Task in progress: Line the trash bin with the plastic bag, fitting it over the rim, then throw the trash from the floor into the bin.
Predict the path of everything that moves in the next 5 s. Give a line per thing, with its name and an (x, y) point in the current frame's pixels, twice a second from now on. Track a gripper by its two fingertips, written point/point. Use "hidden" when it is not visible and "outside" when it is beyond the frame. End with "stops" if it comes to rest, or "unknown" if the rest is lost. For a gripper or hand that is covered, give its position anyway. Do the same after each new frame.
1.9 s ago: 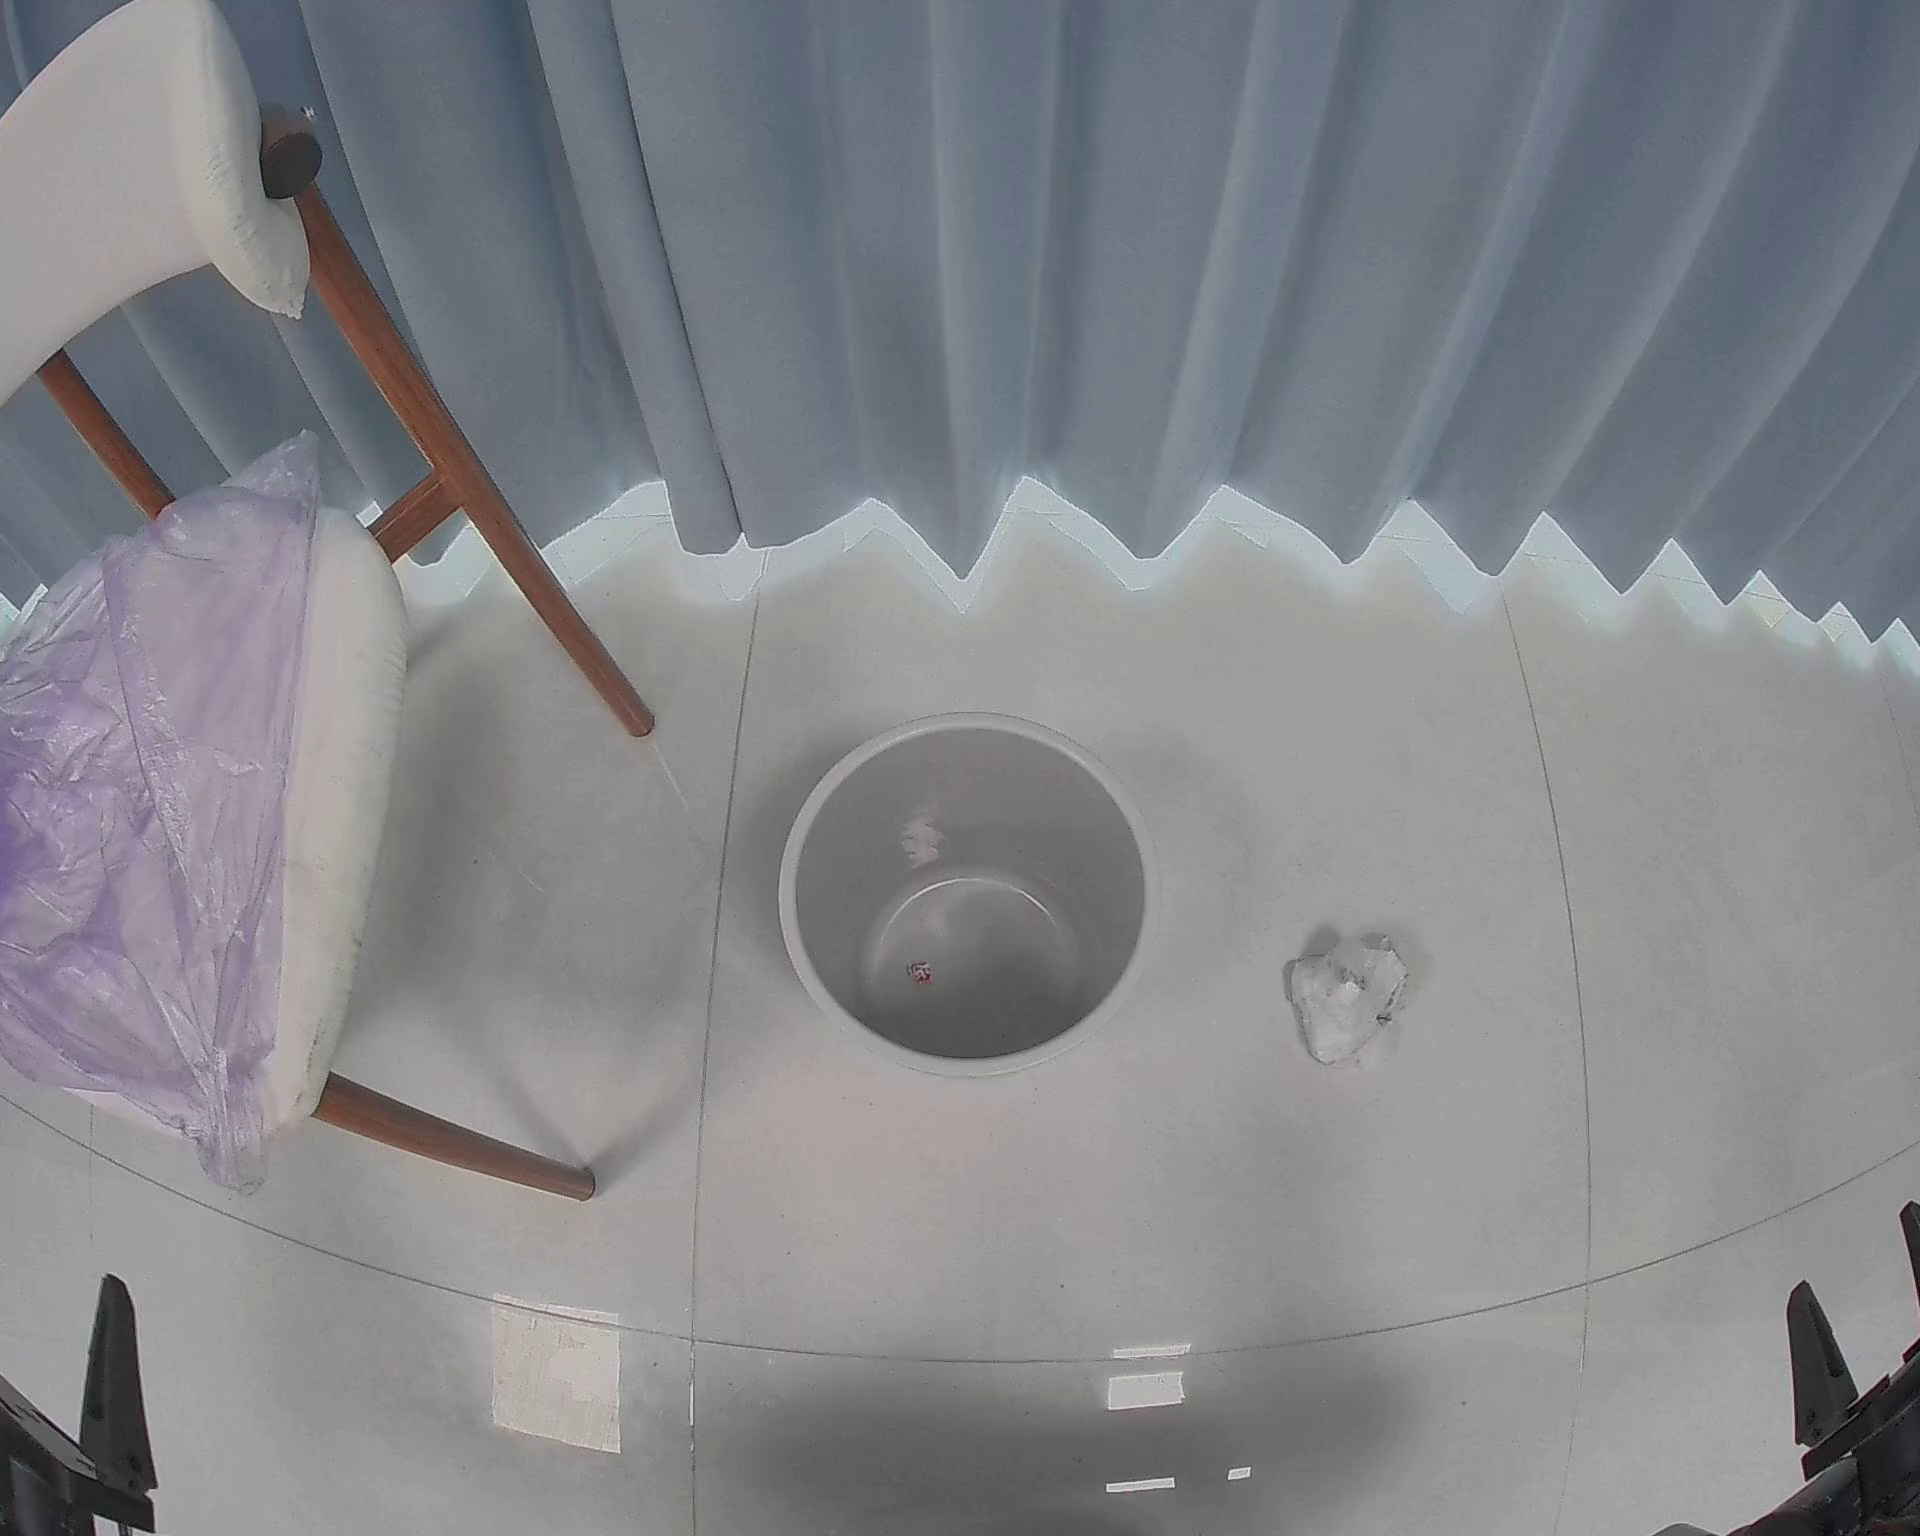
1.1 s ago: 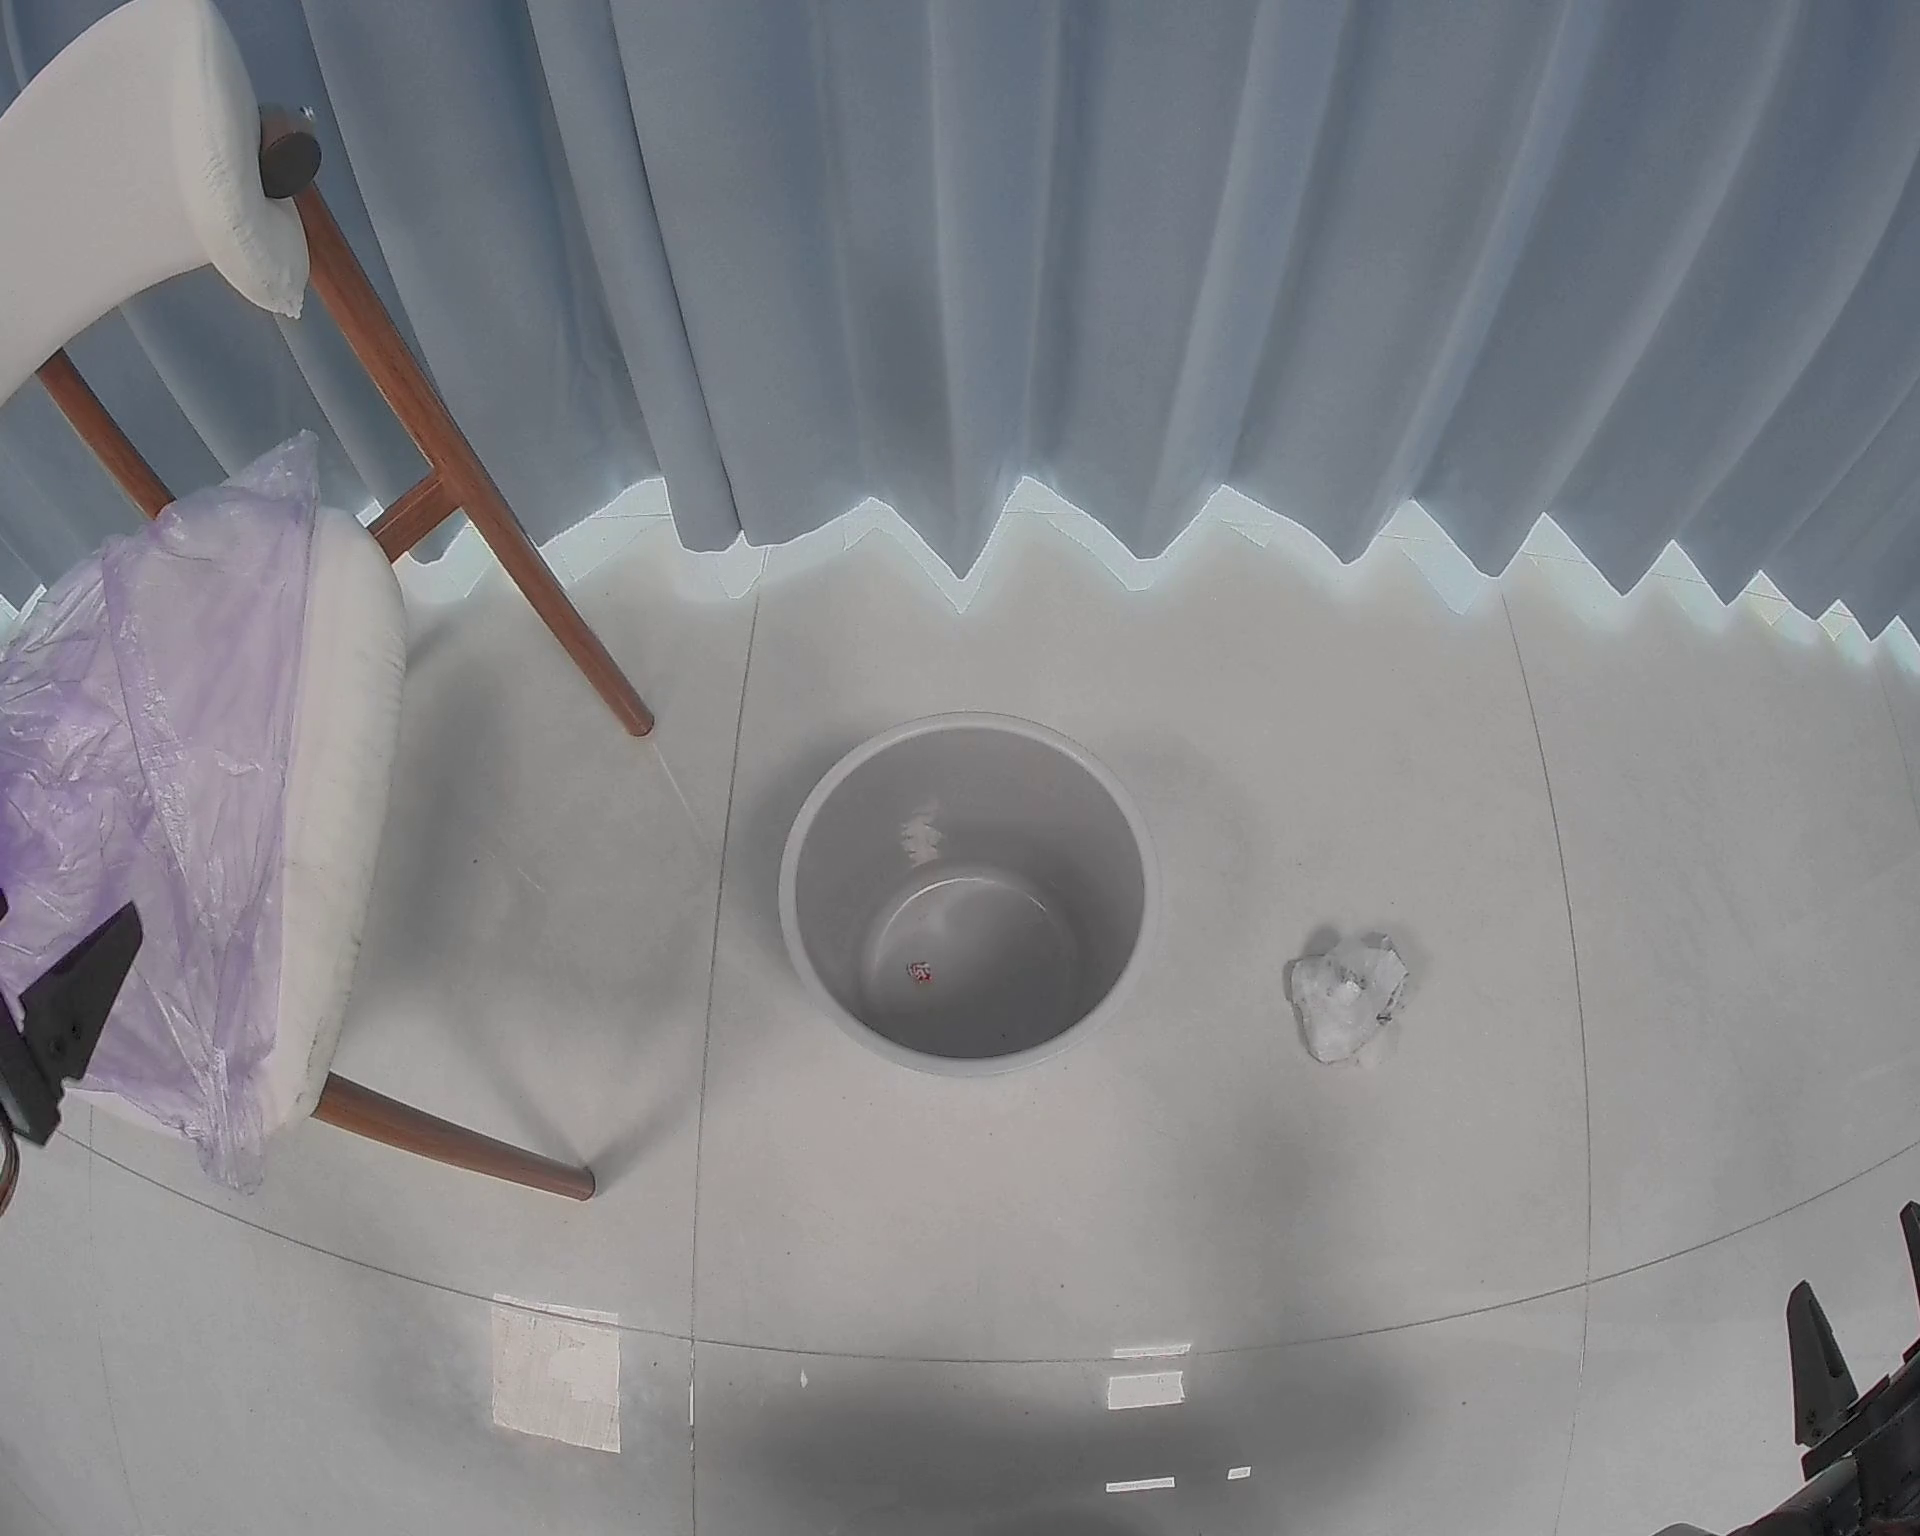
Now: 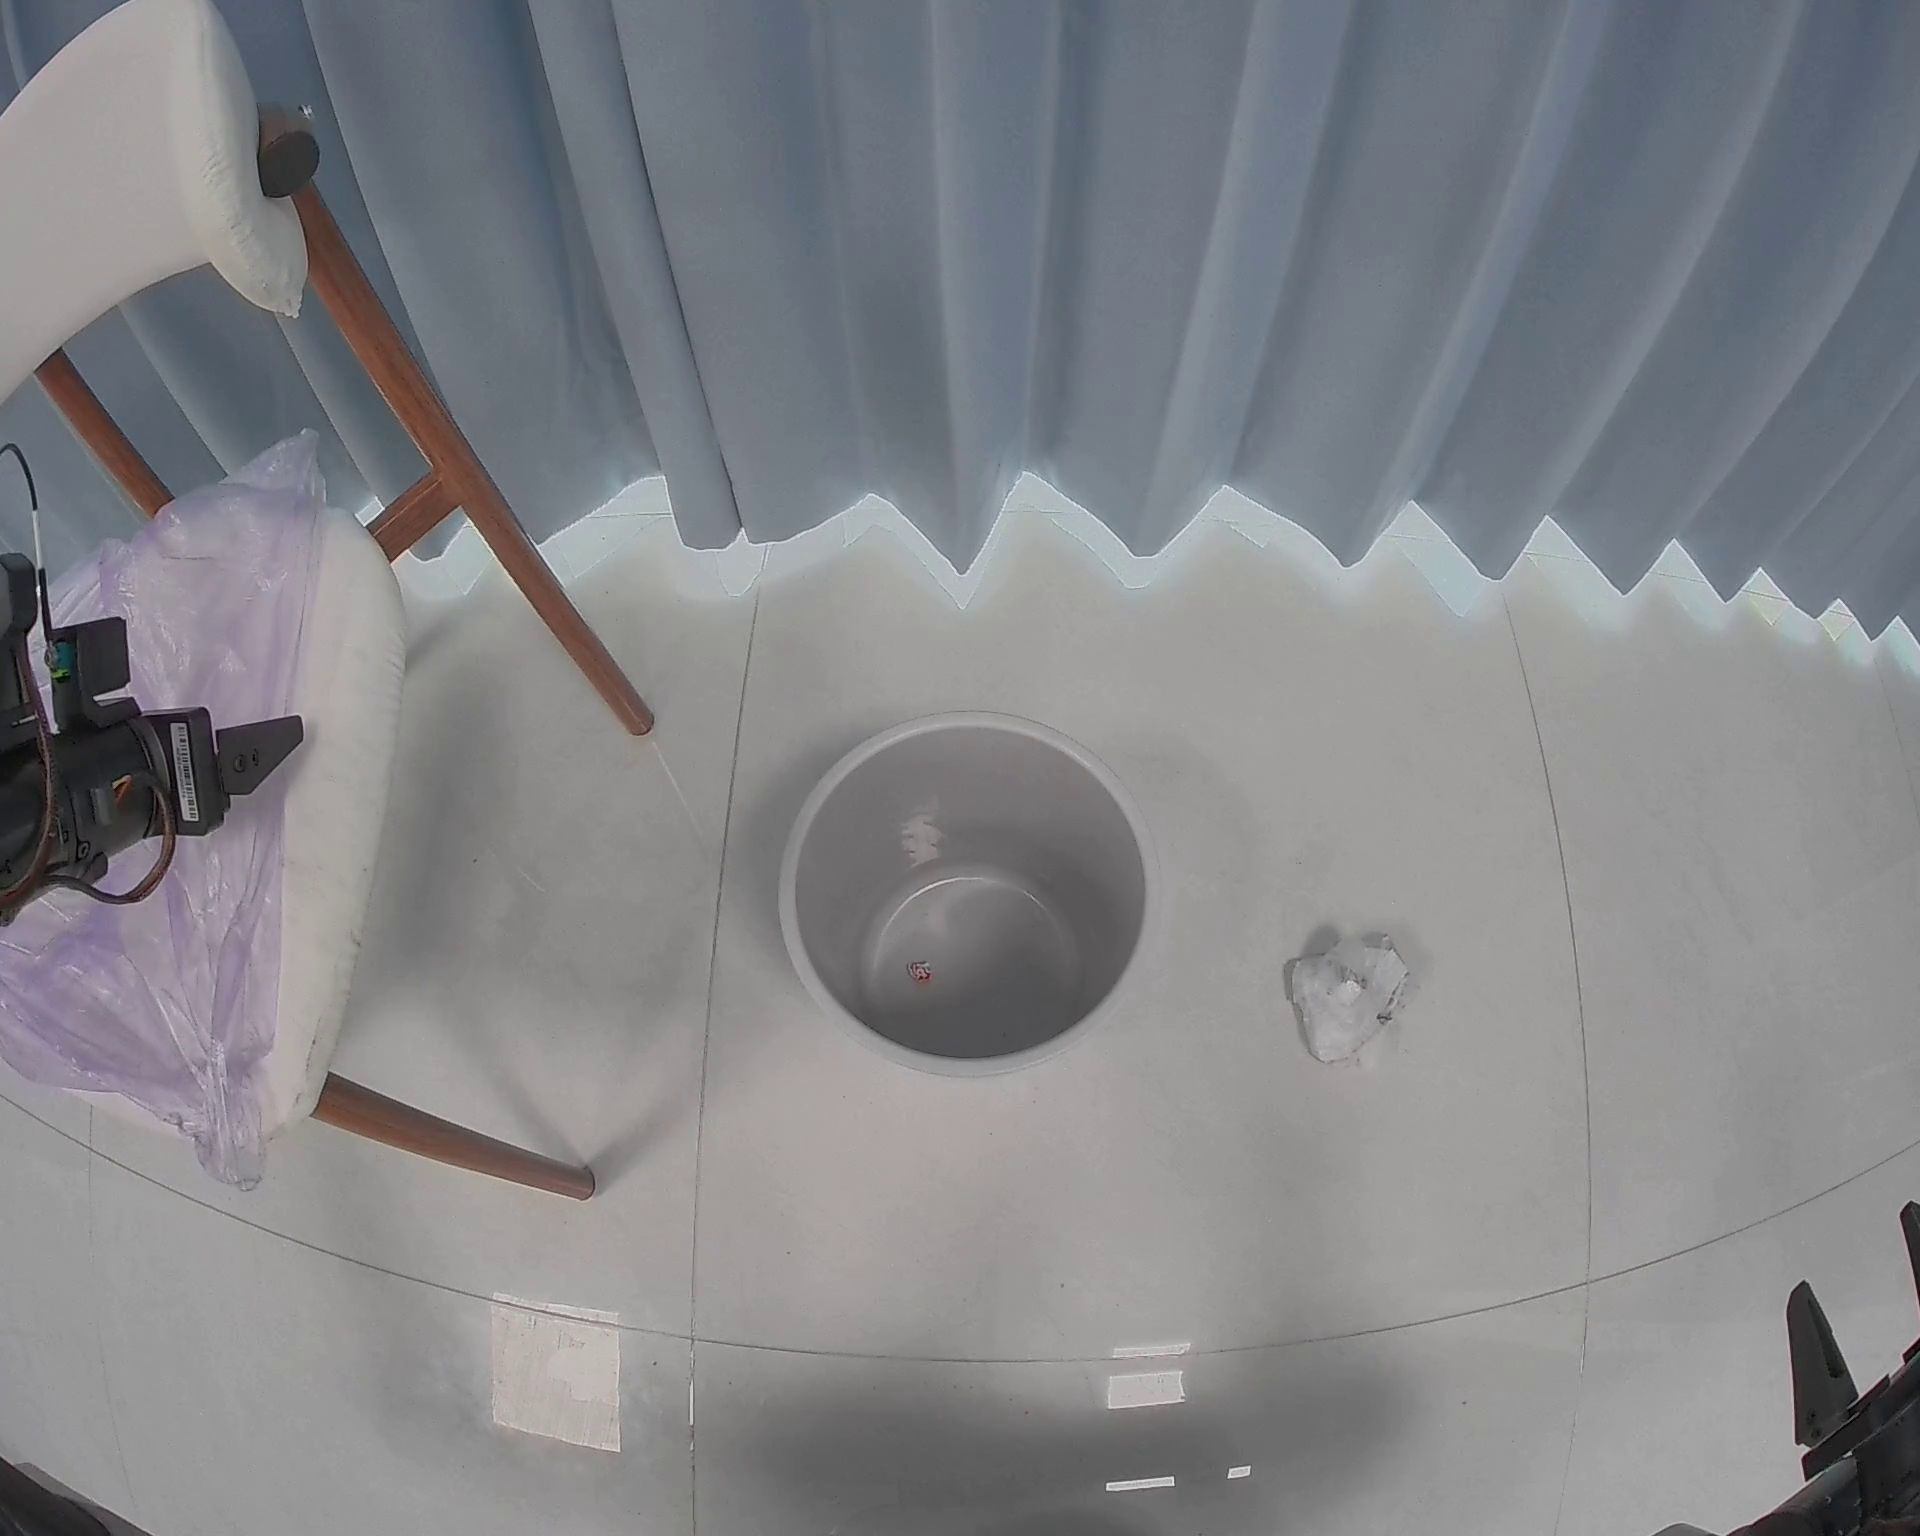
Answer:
purple plastic bag: (144, 825) (144, 822) (156, 831) (250, 807) (381, 804) (545, 803) (722, 785) (899, 767) (981, 767) (921, 795) (861, 823)
robot's left gripper: (172, 735)/(293, 729) (241, 762)/(253, 762) (223, 717)/(230, 717) (265, 627)/(271, 626) (386, 570)/(392, 570) (602, 437)/(610, 437) (806, 472)/(815, 470) (987, 445)/(999, 443) (908, 627)/(918, 629) (828, 669)/(837, 671) (705, 652)/(713, 655)

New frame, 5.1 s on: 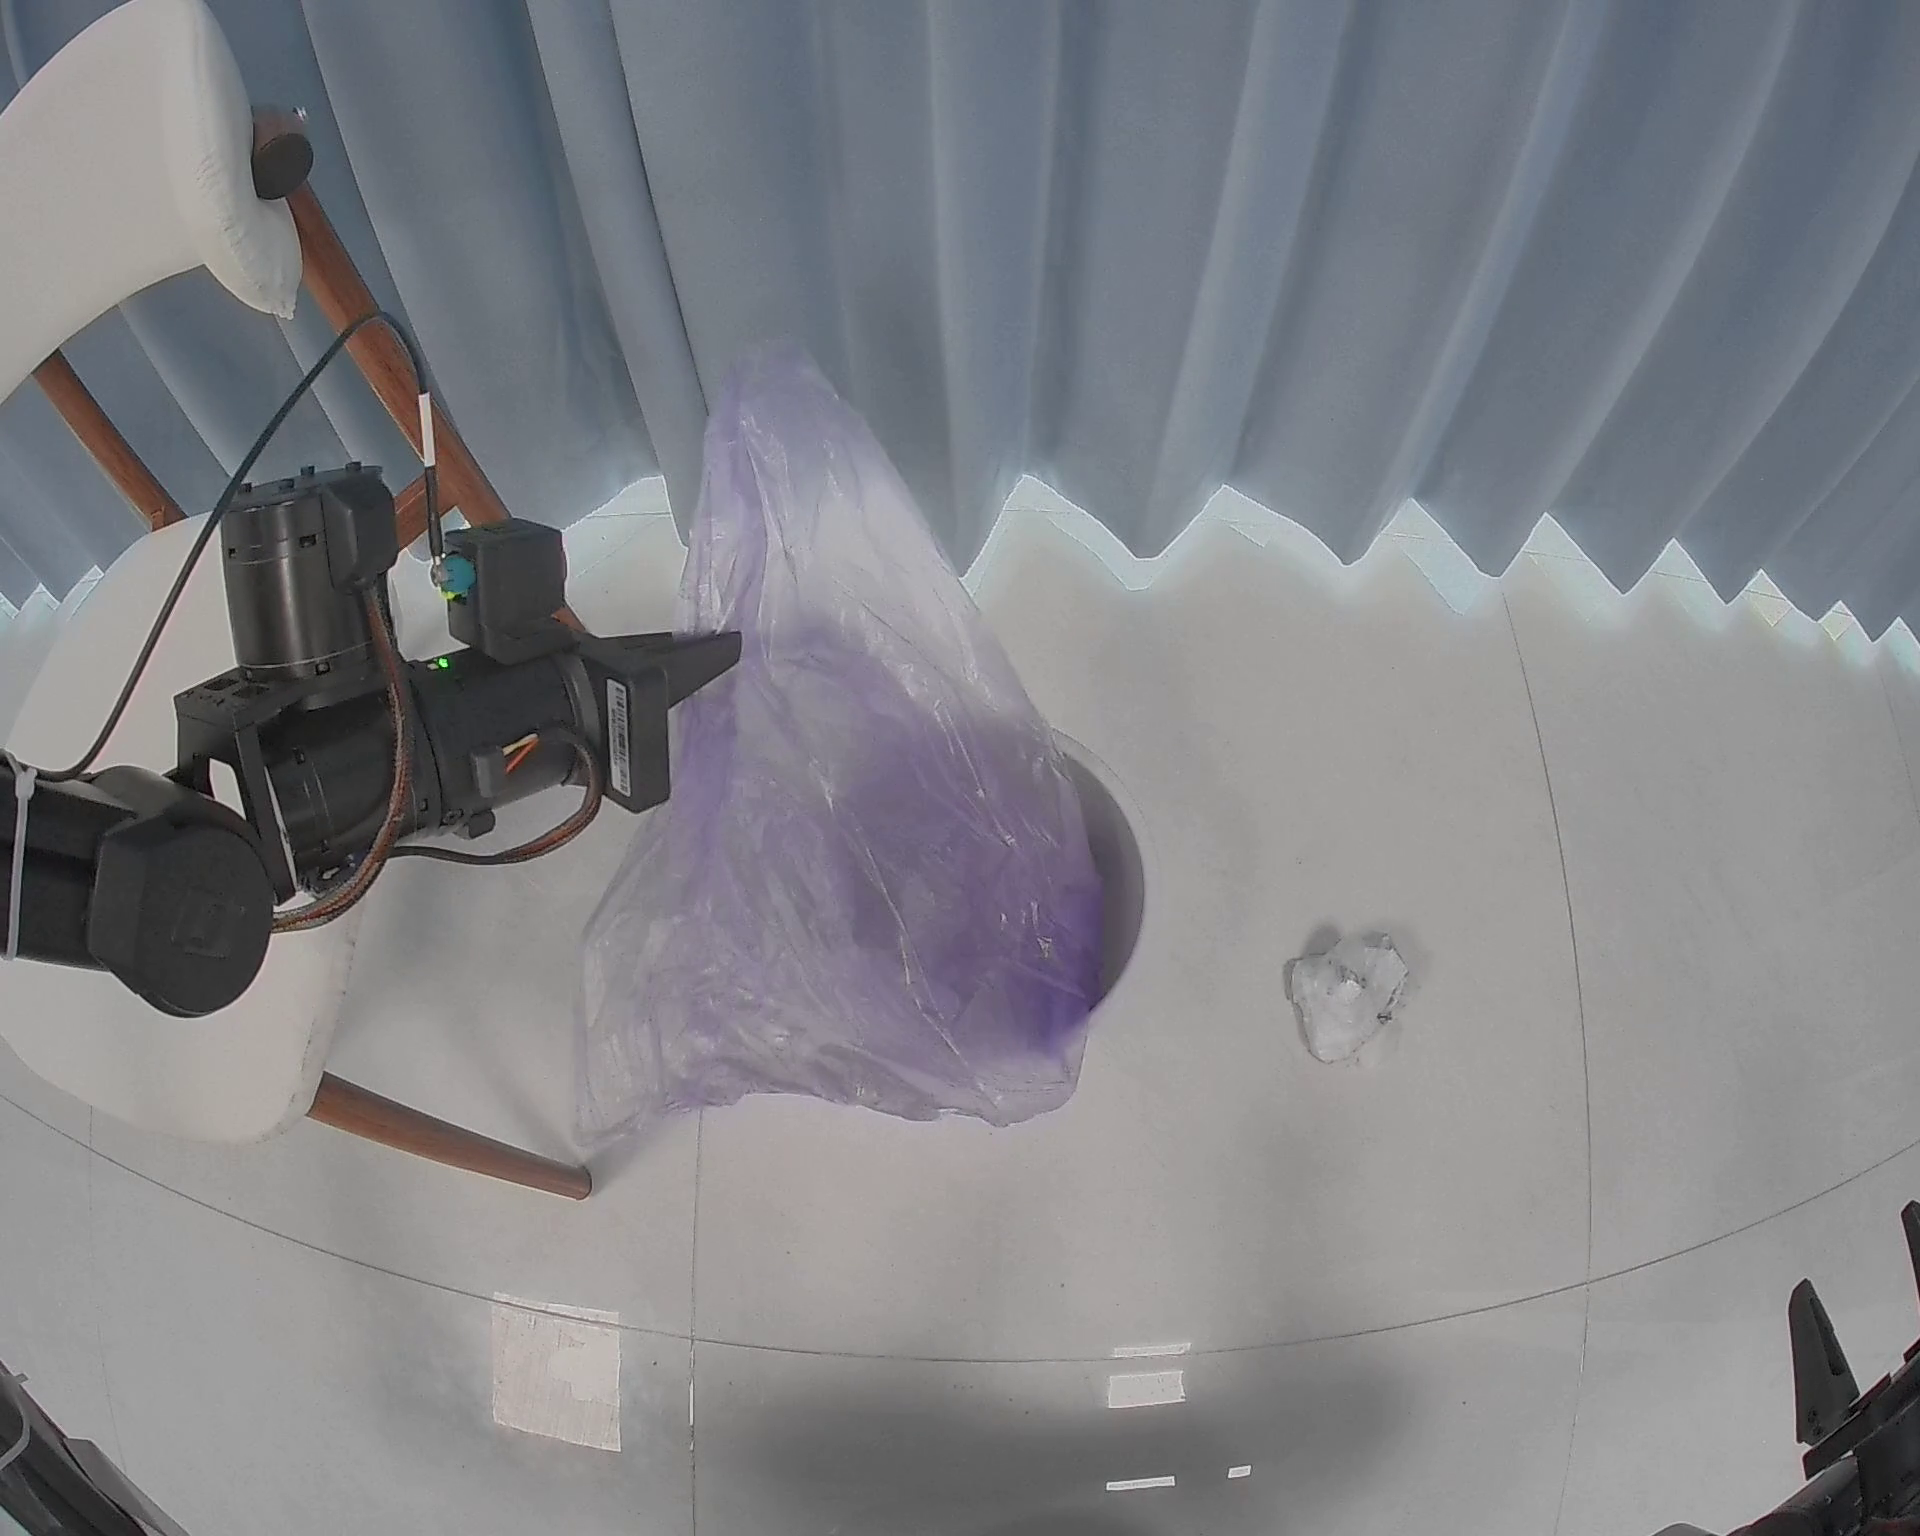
purple plastic bag: (849, 828) (858, 846) (903, 851) (948, 856) (981, 902) (966, 953) (957, 966) (974, 941) (987, 929) (994, 924) (1012, 917)
robot's left gripper: (725, 643)/(734, 646) (881, 701)/(890, 705) (1028, 732)/(1038, 736) (1051, 769)/(1060, 771) (1088, 763)/(1098, 765) (1049, 839)/(1061, 841) (1017, 839)/(1029, 840) (1029, 786)/(1040, 786) (1041, 772)/(1052, 772) stops
robot's right gripper: (1804, 1288)/(1907, 1217) (1804, 1288)/(1907, 1217) (1804, 1289)/(1907, 1217) (1804, 1289)/(1907, 1217) (1804, 1289)/(1907, 1217) (1848, 1244)/outside (1668, 1297)/(1727, 1225) (1334, 1335)/(1434, 1247) (1065, 1369)/(1074, 1362) (861, 1275)/(868, 1274) (886, 1063)/(893, 1064)

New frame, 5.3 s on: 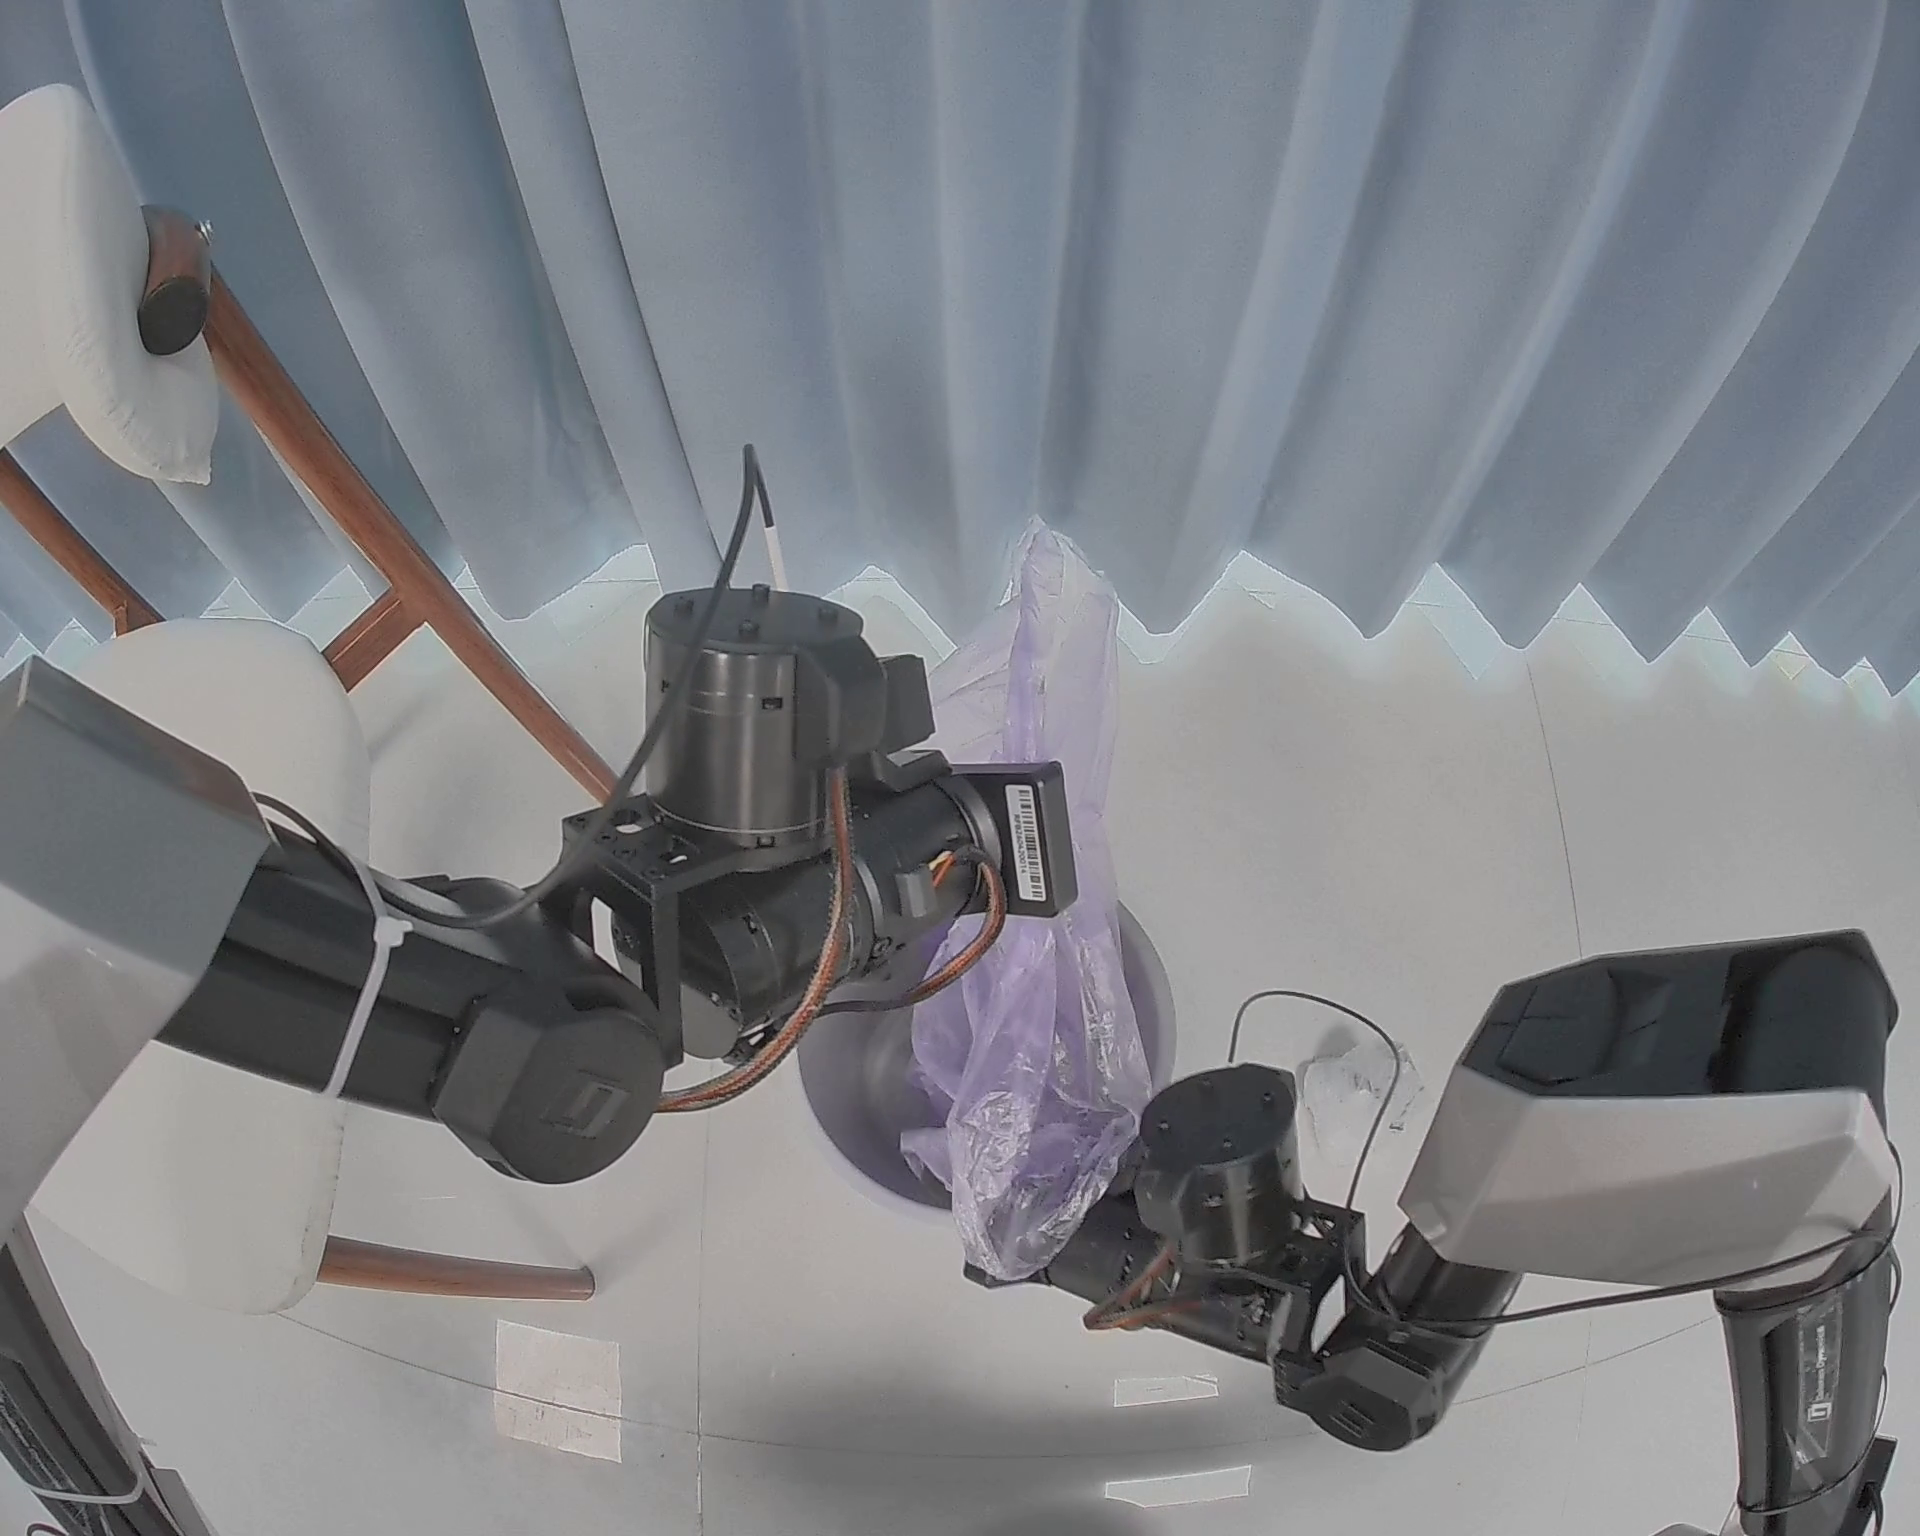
purple plastic bag: (1023, 912) (1030, 936) (1038, 960) (1083, 990) (1041, 1002) (987, 1014) (987, 1006) (997, 998) (1010, 992) stops
robot's left gripper: (1040, 776)/(1051, 776) (1025, 842)/(1035, 843) (1085, 1017)/(1096, 1021) (1080, 1108)/(1091, 1114) (1043, 1079)/(1054, 1085) (952, 985)/(963, 988) (967, 983)/(977, 987) (996, 1019)/(1006, 1023) (996, 1017)/(1006, 1020) (988, 1004)/(999, 1007) (994, 1019)/(1004, 1022)
robot's right gripper: (936, 1173)/(943, 1173) (1197, 1213)/(1204, 1212) (1322, 846)/(1327, 845) (1149, 770)/(1154, 763) (1014, 840)/(1019, 832) (1053, 945)/(1058, 939) (1169, 865)/(1174, 863) (1213, 910)/(1312, 948) (1110, 864)/(1236, 919) (1054, 940)/(1189, 989) (1074, 949)/(1082, 952)

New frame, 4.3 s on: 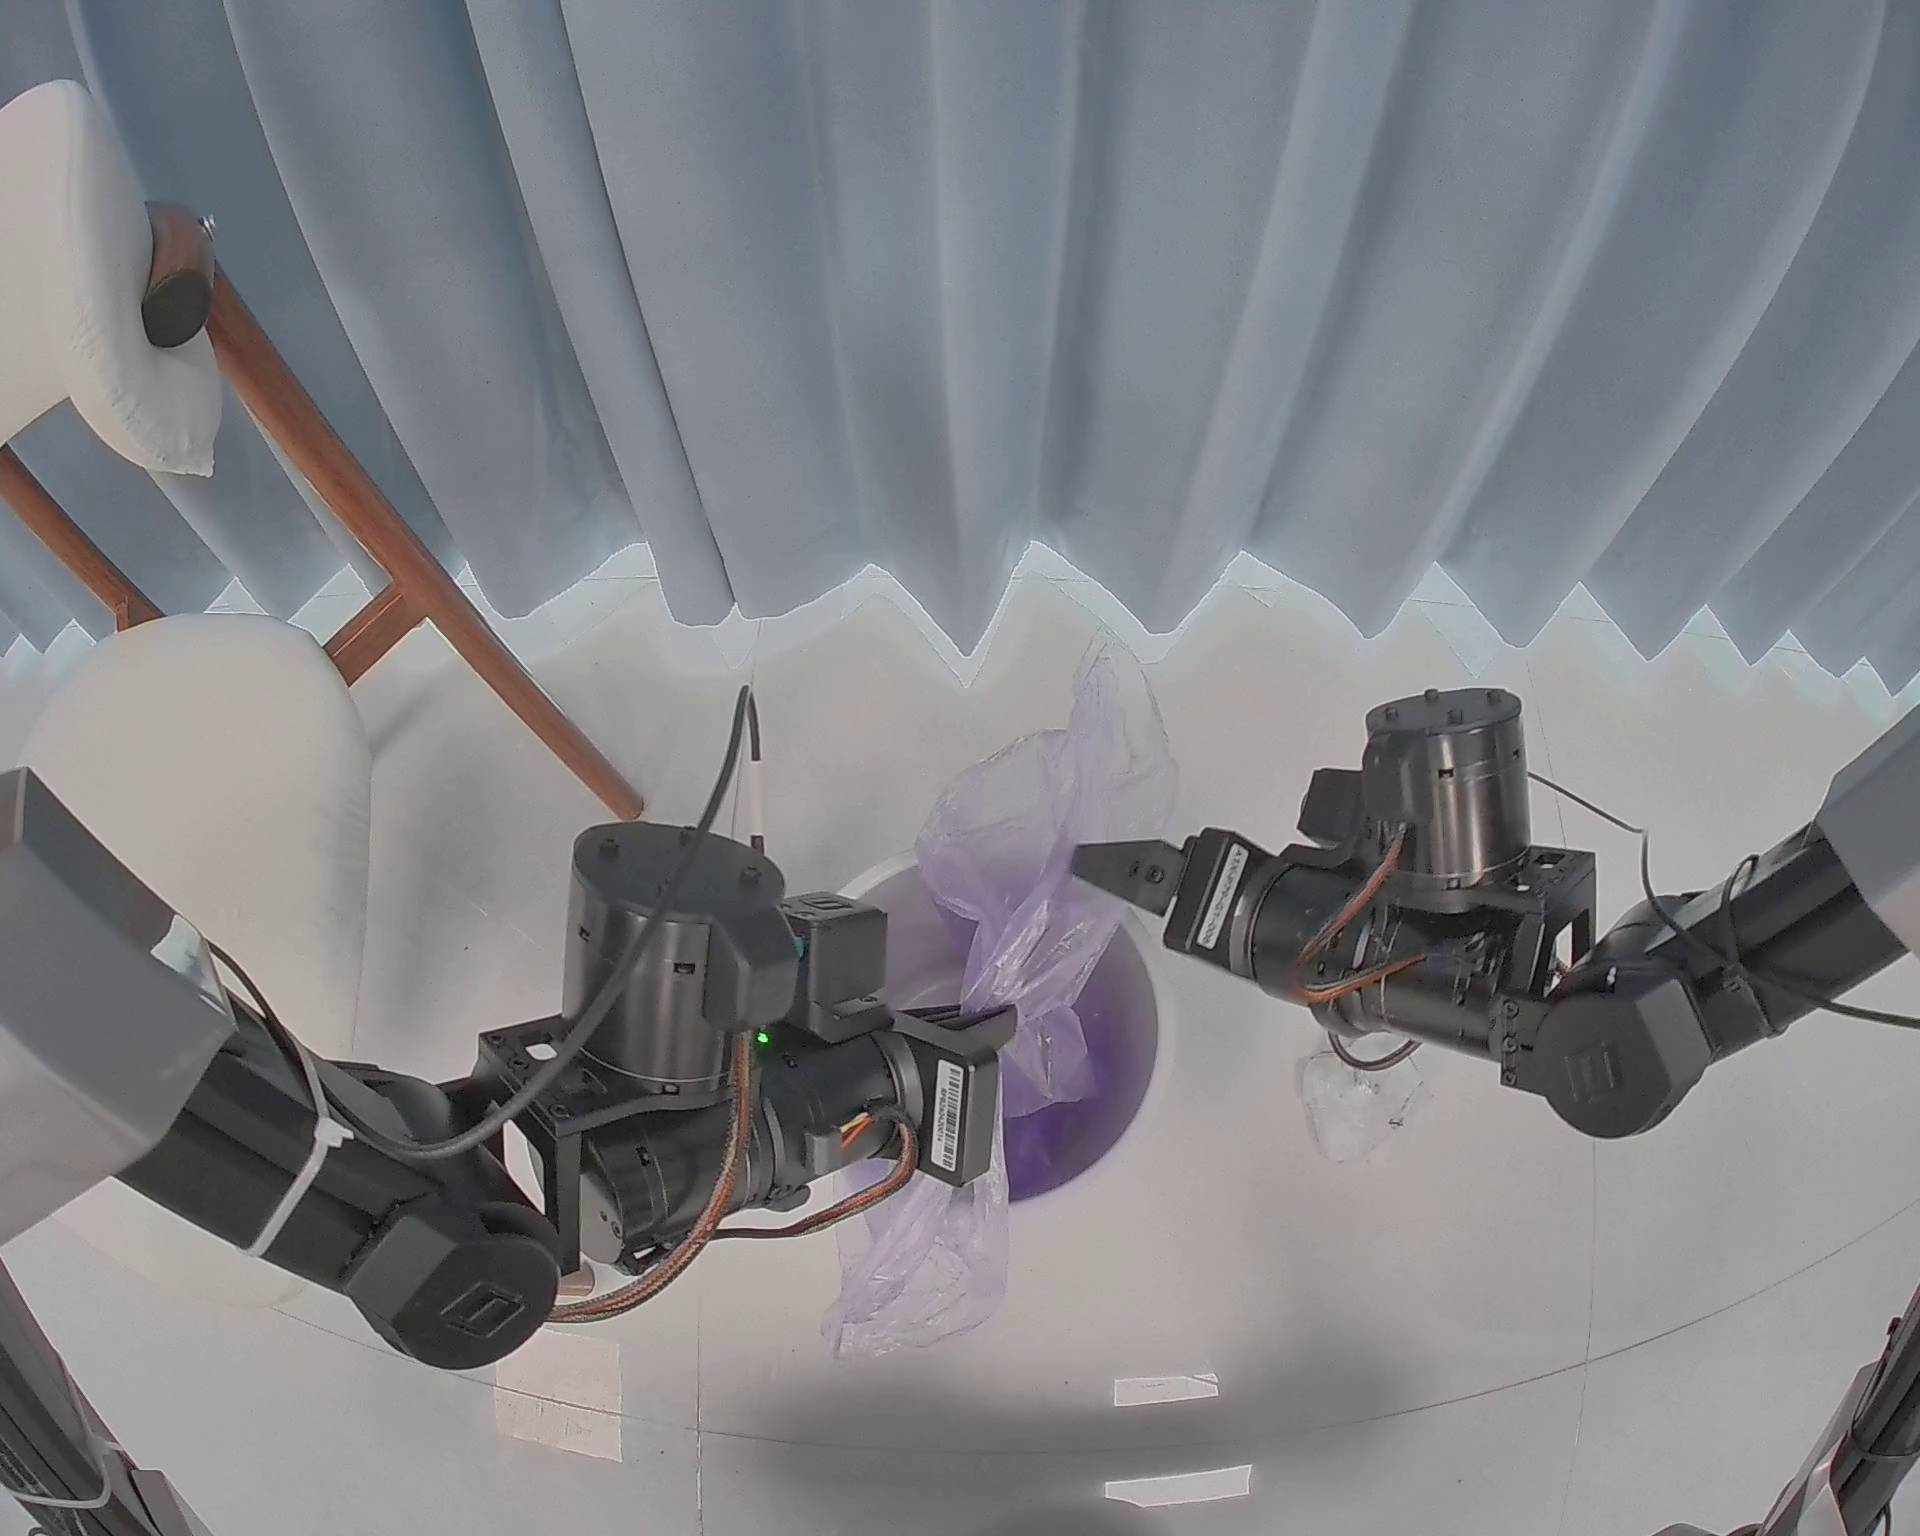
purple plastic bag: (1008, 990) (1014, 994) (1020, 999) (1027, 992) (1032, 986) (1031, 979) (1023, 956) (1008, 936) (998, 925) (995, 944) (993, 971)
robot's left gripper: (997, 1014)/(1008, 1018) (984, 1004)/(994, 1007) (1000, 1020)/(1011, 1023) (848, 983)/(1020, 1034) (874, 1024)/(1044, 1081) (898, 1028)/(950, 1048) (910, 947)/(918, 948) (808, 864)/(816, 862) (769, 829)/(777, 827) (748, 882)/(754, 880) (720, 951)/(727, 950)
robot's right gripper: (1078, 869)/(1205, 927) (1069, 962)/(1113, 977) (1080, 933)/(1087, 936) (1154, 894)/(1162, 897) (1160, 899)/(1168, 902) (1165, 876)/(1173, 878) (1233, 839)/(1240, 840) (1241, 776)/(1247, 779) (1212, 781)/(1218, 784) (1239, 845)/(1245, 847) (1240, 935)/(1245, 936)

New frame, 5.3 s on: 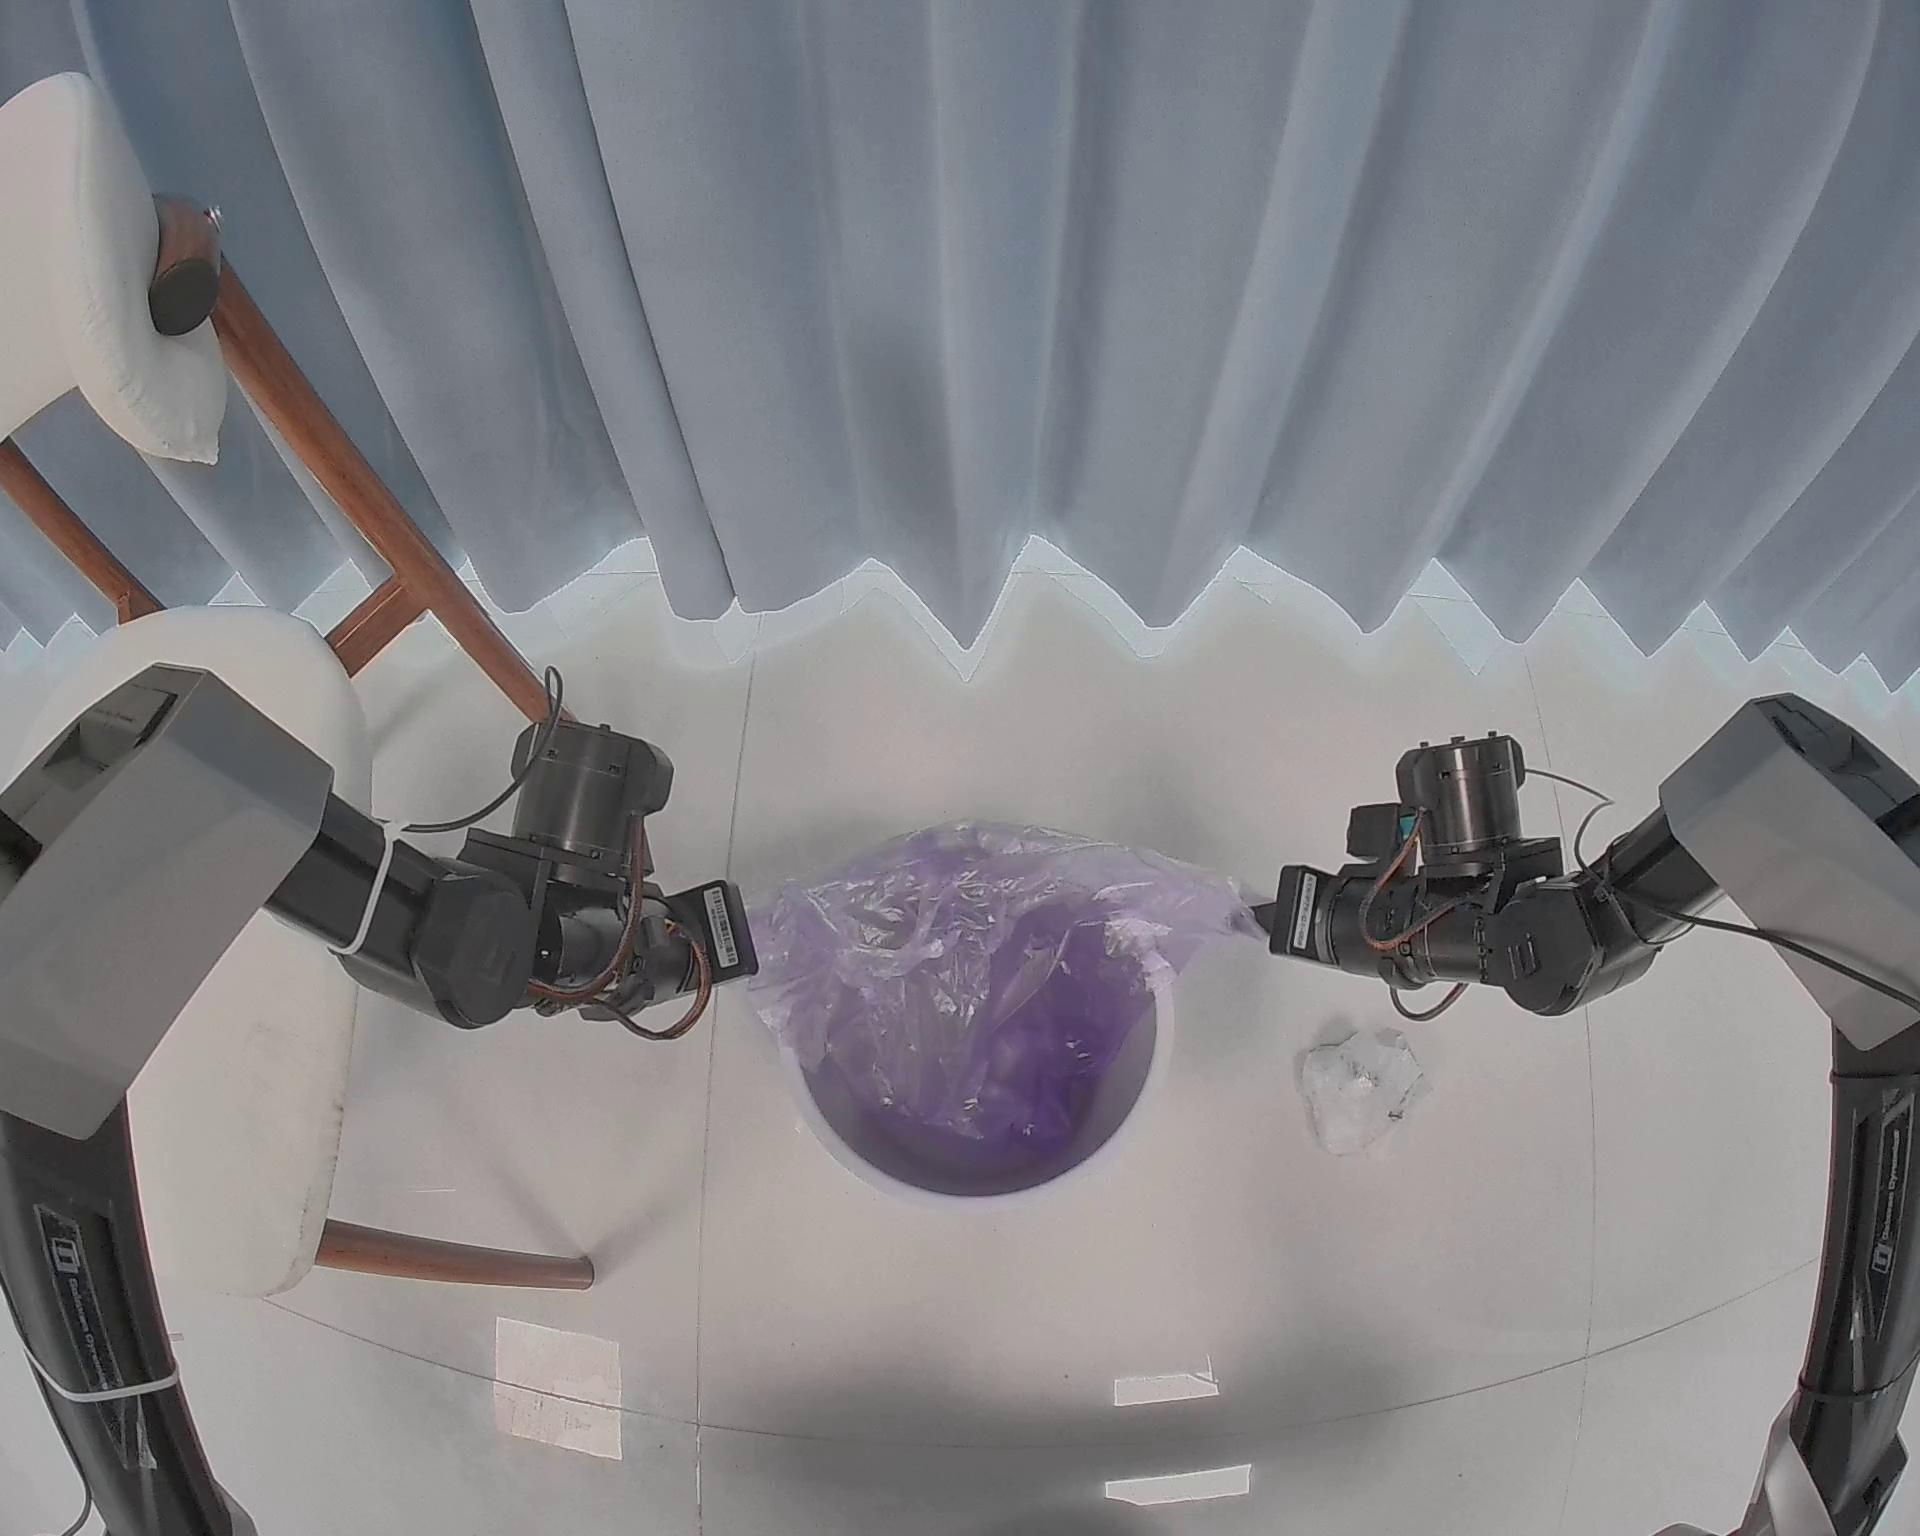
purple plastic bag: (993, 975) (981, 972) (987, 957) (996, 966) (996, 969) (993, 975) (991, 973) (1004, 990) (1007, 1038) (1002, 1044) (1000, 1027)
robot's left gripper: (722, 958)/(729, 956) (632, 964)/(755, 918) (656, 952)/(778, 861) (722, 957)/(849, 864) (758, 998)/(879, 910) (830, 994)/(836, 989) (823, 1018)/(830, 1013) (771, 1095)/(779, 1093) (747, 1221)/(755, 1221) (752, 1210)/(759, 1212) (757, 1180)/(764, 1181)
robot's right gripper: (1241, 928)/(1246, 929) (1238, 900)/(1325, 930) (1238, 787)/(1299, 889) (1242, 817)/(1308, 919) (1093, 885)/(1178, 982) (992, 825)/(1086, 928) (1031, 893)/(1065, 925) (1186, 1056)/(1193, 1059) (1192, 1190)/(1199, 1191) (1161, 1202)/(1168, 1202) (1160, 1163)/(1168, 1164)

